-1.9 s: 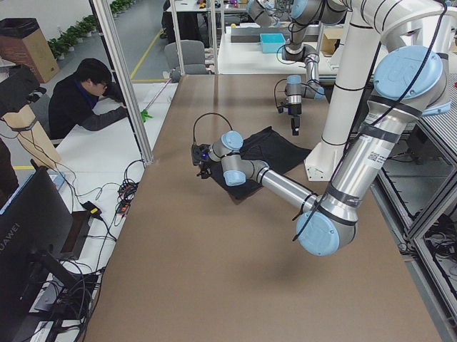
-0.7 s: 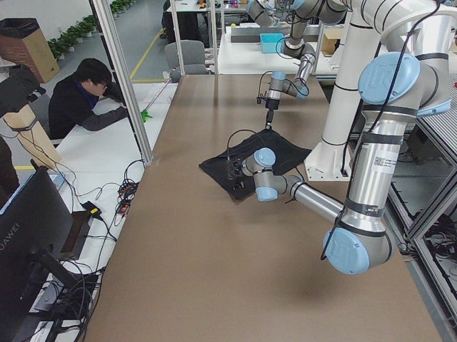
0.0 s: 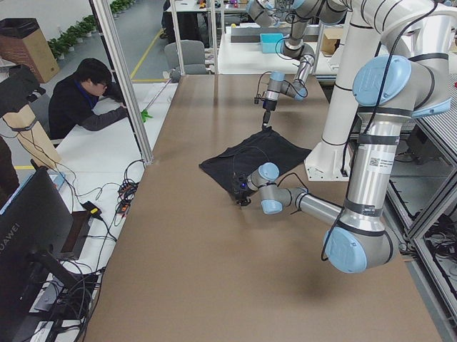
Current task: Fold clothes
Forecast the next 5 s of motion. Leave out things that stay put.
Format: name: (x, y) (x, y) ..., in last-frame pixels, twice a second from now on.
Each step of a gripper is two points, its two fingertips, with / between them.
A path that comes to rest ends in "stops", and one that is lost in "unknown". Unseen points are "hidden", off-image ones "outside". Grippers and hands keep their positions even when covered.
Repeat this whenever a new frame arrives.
black garment: (253, 161) (253, 161) (252, 160) (245, 161) (234, 163) (228, 165) stops
left gripper: (241, 206)/(237, 202) (240, 199)/(238, 197) (232, 192)/(230, 190) (211, 178)/(209, 177) (190, 170)/(188, 169) (179, 165)/(176, 165) (182, 166)/(177, 166) (190, 171)/(185, 172) (191, 173)/(186, 174) stops
right gripper: (264, 130)/(264, 127) (263, 130)/(264, 127) (263, 130)/(264, 127) (263, 130)/(263, 127) (261, 129)/(262, 126) (258, 130)/(258, 127) (247, 132)/(248, 129) (226, 135)/(226, 132) (217, 139)/(216, 136) (208, 143)/(207, 140) (203, 145)/(202, 142)

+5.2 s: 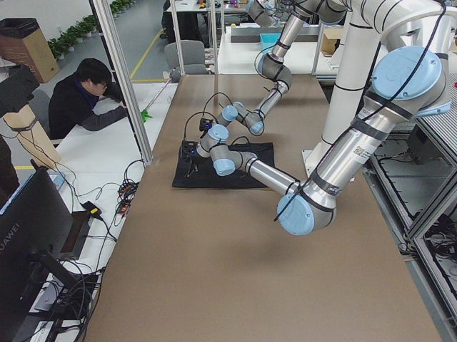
right gripper: (203, 145)/(202, 143) (205, 141)/(204, 138) (207, 137)/(207, 134) (210, 134)/(209, 131) (216, 139)/(215, 136) (222, 143)/(221, 140) (225, 144)/(225, 141) (229, 145)/(228, 142) (232, 145)/(232, 143) (233, 143)/(233, 141) (234, 141)/(234, 138)

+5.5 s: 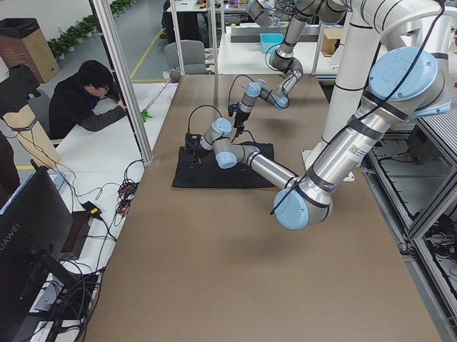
left gripper: (196, 167)/(191, 168) (198, 165)/(191, 166) (198, 165)/(192, 166) (198, 165)/(192, 166) (198, 165)/(192, 167) (198, 166)/(192, 167) (198, 166)/(193, 167) (213, 165)/(206, 167) (238, 164)/(230, 166) (262, 166)/(254, 167) (276, 179)/(269, 179)
right gripper: (236, 138)/(236, 135) (247, 135)/(247, 132) (254, 138)/(254, 135) (260, 143)/(260, 140) (265, 148)/(266, 144) (264, 149)/(265, 146) (263, 151)/(263, 148) (261, 151)/(262, 148) stops

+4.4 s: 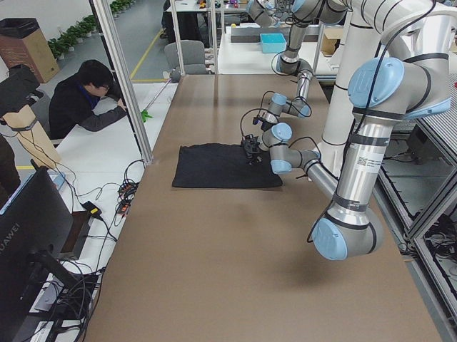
black garment: (227, 166) (227, 166) (227, 166) (227, 166) (227, 166) (229, 165) (232, 163) (245, 160) (244, 160) (241, 160) (233, 160)
left gripper: (258, 163)/(250, 165) (275, 177)/(268, 177) (281, 187)/(274, 185) (285, 190)/(279, 187) (284, 184)/(281, 182) (283, 178)/(281, 176) (282, 171)/(279, 169) (293, 158)/(291, 156) (284, 154)/(282, 153) (271, 153)/(269, 152) (242, 158)/(240, 157)
right gripper: (259, 149)/(260, 147) (258, 151)/(259, 148) (258, 151)/(259, 149) (259, 151)/(259, 149) (260, 150)/(260, 148) (263, 147)/(263, 145) (268, 143)/(268, 141) (281, 135)/(281, 132) (275, 131)/(275, 129) (266, 129)/(267, 127) (243, 133)/(244, 131)

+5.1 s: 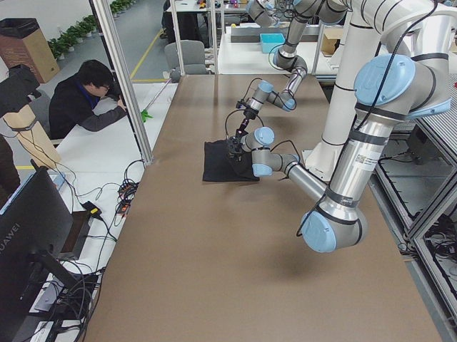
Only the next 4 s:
left gripper: (234, 160)/(232, 158) (233, 161)/(228, 161) (232, 163)/(224, 163) (225, 166)/(218, 167) (218, 169)/(211, 170) (209, 173)/(202, 174) (197, 178)/(191, 178) (186, 183)/(179, 181) (160, 223)/(155, 221)
right gripper: (238, 135)/(239, 133) (229, 136)/(230, 134) (221, 138)/(222, 135) (225, 139)/(225, 136) (230, 139)/(230, 136) (225, 135)/(225, 132) (209, 124)/(209, 122) (194, 114)/(194, 111) (207, 84)/(206, 82)

